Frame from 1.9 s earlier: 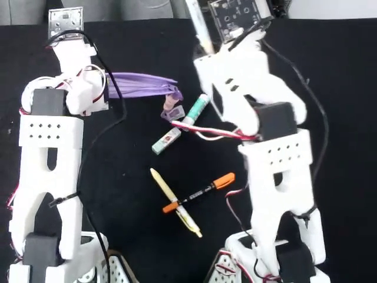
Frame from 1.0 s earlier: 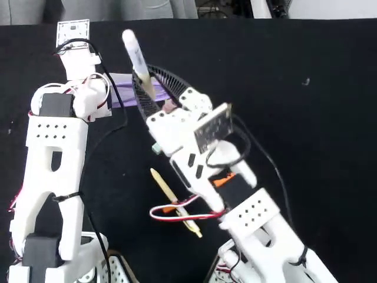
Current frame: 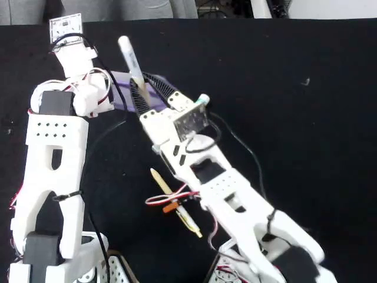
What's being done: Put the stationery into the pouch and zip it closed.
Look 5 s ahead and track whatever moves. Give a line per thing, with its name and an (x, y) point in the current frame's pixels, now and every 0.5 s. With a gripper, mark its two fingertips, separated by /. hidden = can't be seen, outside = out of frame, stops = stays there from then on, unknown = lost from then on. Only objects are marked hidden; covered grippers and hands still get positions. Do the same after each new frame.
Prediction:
purple mesh zipper pouch: (135, 91) (135, 85) (129, 70) (127, 62) (92, 45) (85, 45) (85, 45) (86, 45) (94, 48) (111, 54) (129, 60)
white and cream pen: (134, 71) (144, 86) (125, 73) (107, 71) (77, 54) (71, 54) (70, 55) (71, 55) (79, 58) (96, 64) (113, 71)
black marker with orange caps: (199, 193) (199, 193) (199, 193) (199, 193) (199, 193) (199, 193) (197, 189) (194, 184) (194, 166) (197, 127) (201, 89)
left gripper: (105, 94)/(101, 90) (104, 91)/(100, 88) (101, 78)/(97, 74) (97, 67)/(93, 64) (59, 51)/(55, 47) (53, 51)/(49, 47) (53, 51)/(49, 47) (54, 51)/(51, 48) (62, 53)/(59, 49) (79, 57)/(75, 53) (96, 61)/(92, 57)
right gripper: (131, 78)/(142, 72) (137, 78)/(147, 70) (143, 71)/(164, 56) (186, 52)/(213, 40) (181, 123)/(201, 101) (181, 185)/(190, 160) (183, 193)/(187, 174) (184, 188)/(186, 175) (185, 169)/(187, 160) (185, 128)/(191, 120) (185, 88)/(194, 79)

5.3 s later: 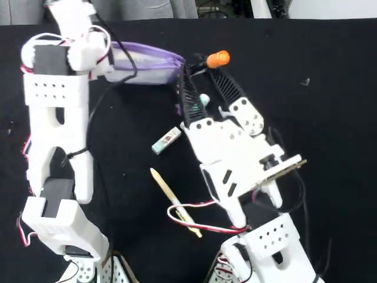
purple mesh zipper pouch: (139, 64) (141, 68) (143, 73) (145, 73) (145, 69) (143, 58) (113, 18) (116, 25) (135, 45) (152, 65) (170, 85)
white and cream pen: (124, 74) (127, 75) (131, 76) (133, 76) (133, 76) (131, 67) (106, 20) (110, 27) (128, 47) (146, 67) (163, 86)
black marker with orange caps: (203, 66) (181, 58) (158, 51) (146, 50) (141, 54) (137, 55) (137, 48) (137, 47) (143, 61) (150, 77) (158, 94)
left gripper: (106, 63)/(103, 60) (111, 63)/(107, 60) (116, 63)/(112, 60) (117, 63)/(113, 60) (115, 63)/(112, 60) (109, 57)/(106, 54) (74, 24)/(71, 20) (85, 28)/(82, 24) (104, 46)/(101, 42) (120, 63)/(116, 60) (135, 81)/(132, 78)
right gripper: (184, 64)/(196, 55) (169, 61)/(180, 54) (153, 59)/(164, 53) (149, 59)/(165, 52) (154, 60)/(177, 51) (170, 56)/(201, 45) (217, 33)/(254, 22) (222, 32)/(258, 22) (234, 29)/(270, 20) (246, 25)/(283, 17) (259, 21)/(297, 15)

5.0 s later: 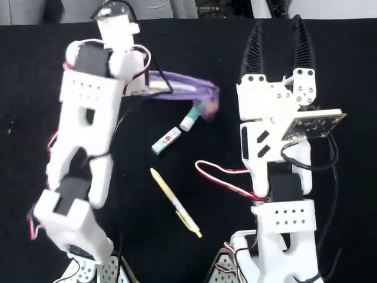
purple mesh zipper pouch: (170, 85) (104, 38) (63, 33) (28, 40) (20, 41) (20, 41) (20, 42) (20, 43) (20, 43) (68, 45) (117, 48)
white and cream pen: (163, 86) (89, 44) hidden hidden hidden hidden hidden hidden hidden hidden hidden
black marker with orange caps: (158, 94) (165, 102) (166, 103) (166, 103) (166, 103) (166, 103) (166, 103) (166, 103) (164, 101) (171, 96) (178, 90)
green and white glue stick: (195, 112) (198, 115) (199, 116) (199, 116) hidden hidden hidden (211, 124) stops
left gripper: (135, 81)/(132, 78) (69, 42)/(66, 39) outside outside outside outside outside outside outside outside outside
right gripper: (259, 21)/(297, 15) (254, 26)/(294, 24) (230, 54)/(263, 49) (201, 87)/(225, 77) (194, 104)/(211, 89) (192, 117)/(203, 96) (194, 119)/(203, 99) (199, 115)/(209, 100) (197, 116)/(203, 107) (221, 119)/(235, 110) (244, 123)/(267, 113)

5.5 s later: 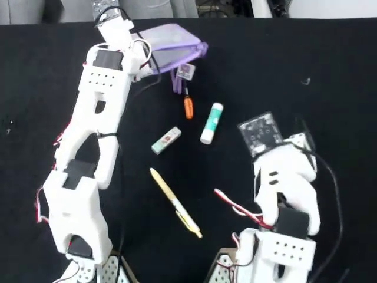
purple mesh zipper pouch: (165, 50) (135, 53) (105, 56) (75, 59) (75, 60) (80, 59) (106, 55) (136, 68) (151, 89) stops
black marker with orange caps: (184, 84) (189, 98) (194, 113) (199, 128) (199, 128) (203, 126) (224, 111) (242, 75) (225, 51) (198, 60) (205, 72)
green and white glue stick: (211, 123) hidden hidden hidden hidden hidden (220, 125) stops
left gripper: (140, 60)/(137, 57) (108, 62)/(105, 59) (77, 65)/(73, 61) (45, 67)/(41, 64) (45, 68)/(42, 64) (50, 67)/(46, 63) (72, 62)/(69, 59) (101, 74)/(98, 71) (120, 93)/(116, 89) stops
right gripper: (268, 127)/(299, 117) (243, 120)/(273, 112) (218, 113)/(247, 108) (193, 106)/(220, 104) (195, 108)/(214, 106) (200, 108)/(213, 107) (222, 93)/(231, 93) (243, 53)/(252, 54) (223, 27)/(234, 26) (190, 39)/(203, 35) (197, 52)/(210, 47)

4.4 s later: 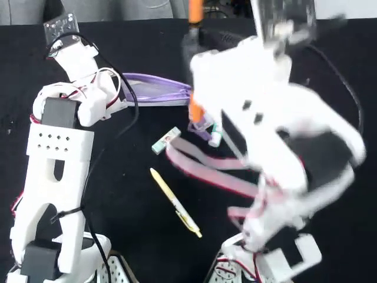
purple mesh zipper pouch: (150, 90) (150, 90) (150, 90) (150, 89) (150, 89) (150, 89) (147, 87) (125, 80) (106, 76) (103, 76) (106, 76)
black marker with orange caps: (196, 56) (207, 75) (197, 58) (180, 61) (170, 69) (164, 77) (152, 88) (127, 76) (108, 73) (103, 73) (107, 74)
yellow ballpoint pen: (176, 203) (176, 203) (176, 203) (176, 203) (176, 203) (176, 203) (176, 203) (176, 203) hidden (176, 203) (169, 180)
left gripper: (120, 95)/(117, 91) (120, 95)/(117, 91) (120, 95)/(117, 91) (120, 94)/(117, 91) (120, 94)/(117, 91) (120, 94)/(117, 91) (116, 93)/(113, 89) (93, 85)/(90, 81) (76, 82)/(72, 78) (72, 82)/(68, 78) (75, 82)/(72, 78)
right gripper: (188, 35)/(201, 31) (199, 54)/(211, 50) (190, 42)/(207, 36) (174, 55)/(191, 52) (165, 63)/(180, 59) (162, 69)/(181, 62) (169, 86)/(204, 68) (172, 136)/(201, 116) (151, 176)/(174, 156) (152, 186)/(167, 173) (150, 165)/(162, 154)

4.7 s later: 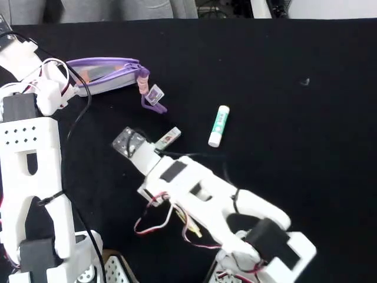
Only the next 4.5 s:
purple mesh zipper pouch: (103, 76) (108, 76) (113, 76) (118, 76) (130, 77) (132, 78) (126, 77) (90, 73) stops
black marker with orange caps: (103, 73) (109, 74) (115, 75) (121, 77) (129, 78) (130, 78) (125, 78) (87, 73) stops
yellow ballpoint pen: (176, 203) (165, 165) (154, 127) (143, 88) (128, 79) (129, 74) (124, 73) (85, 70) stops
left gripper: (72, 82)/(68, 78) (77, 82)/(74, 78) (83, 82)/(79, 78) (88, 81)/(85, 78) (100, 82)/(96, 79) (101, 83)/(98, 79) (96, 82)/(92, 78) (59, 80)/(56, 76) stops
right gripper: (156, 188)/(167, 177) (145, 149)/(158, 139) (135, 111)/(148, 100) (125, 72)/(139, 62) (117, 70)/(129, 59) (118, 67)/(127, 58) (122, 66)/(136, 51) (138, 99)/(156, 79) (161, 125)/(184, 112) (166, 129)/(189, 120)

